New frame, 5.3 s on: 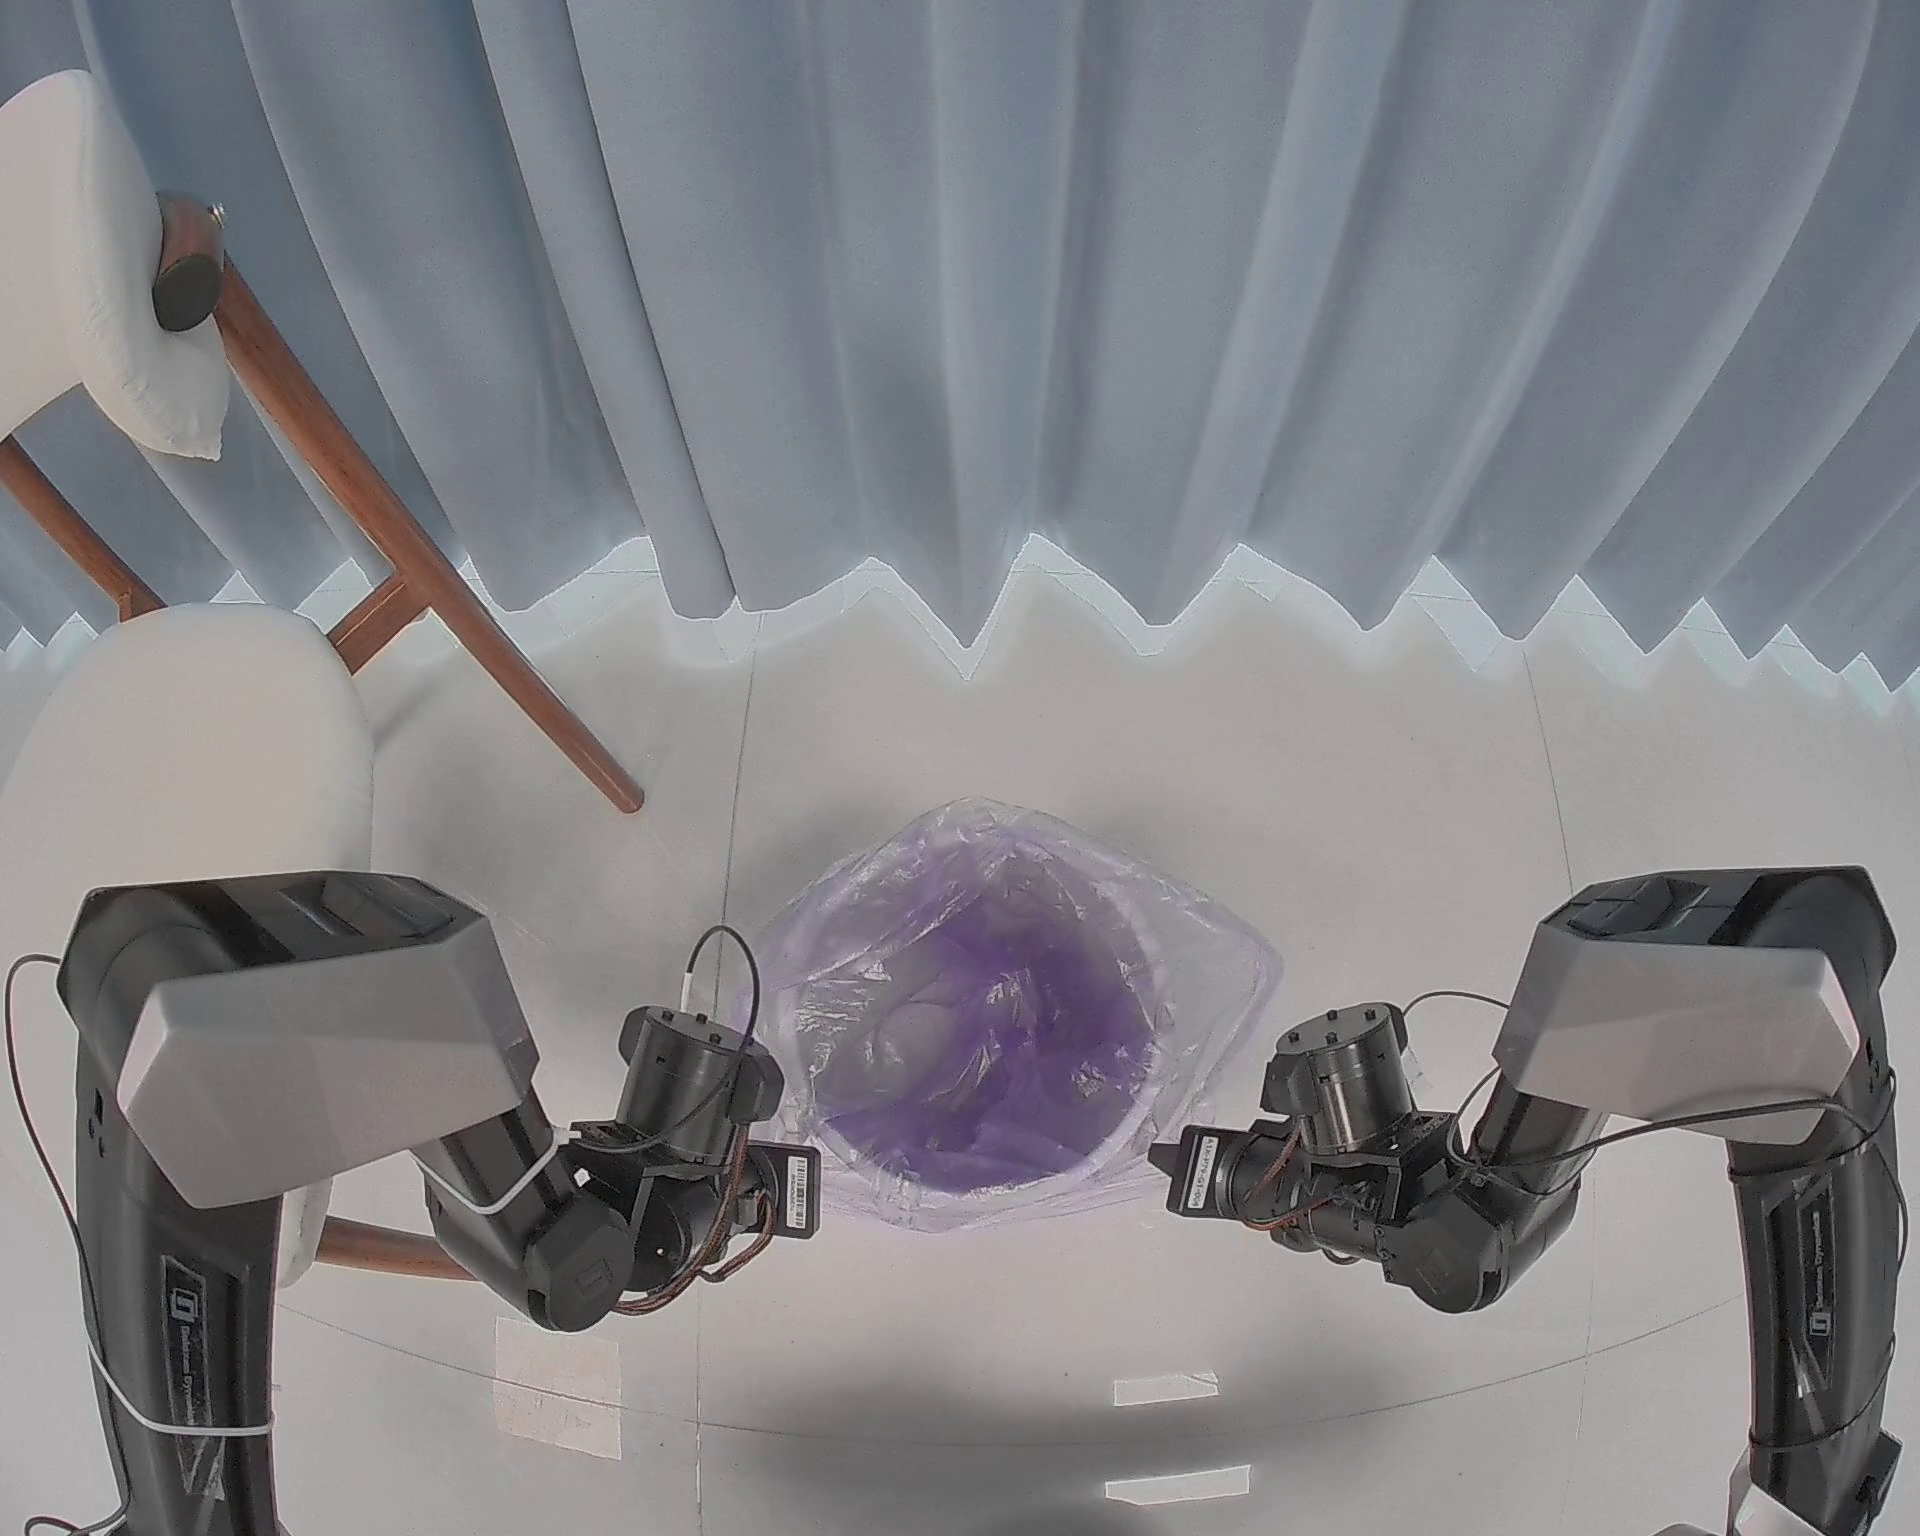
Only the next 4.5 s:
purple plastic bag: (999, 1017) (1001, 1029) (1002, 1041) (1004, 1068) (1008, 1119) (1008, 1122) (1002, 1119) (1000, 1097) stops
robot's left gripper: (765, 1154)/(772, 1155) (700, 1177)/(834, 1197) (681, 1169)/(829, 1199) (716, 1027)/(874, 1086) (725, 970)/(888, 1003) (696, 952)/(857, 936) (696, 927)/(839, 878) (735, 861)/(902, 897) (774, 917)/(910, 1008) (841, 969)/(961, 1067)
robot's right gripper: (1162, 1155)/(1198, 1158) (1163, 1196)/(1284, 1201) (1187, 1123)/(1299, 1128) (1246, 1025)/(1354, 998) (1225, 1018)/(1323, 958) (1175, 1066)/(1265, 975) (1176, 975)/(1182, 969) (1157, 872)/(1162, 870) (1147, 827)/(1153, 826) (1132, 828)/(1139, 827)

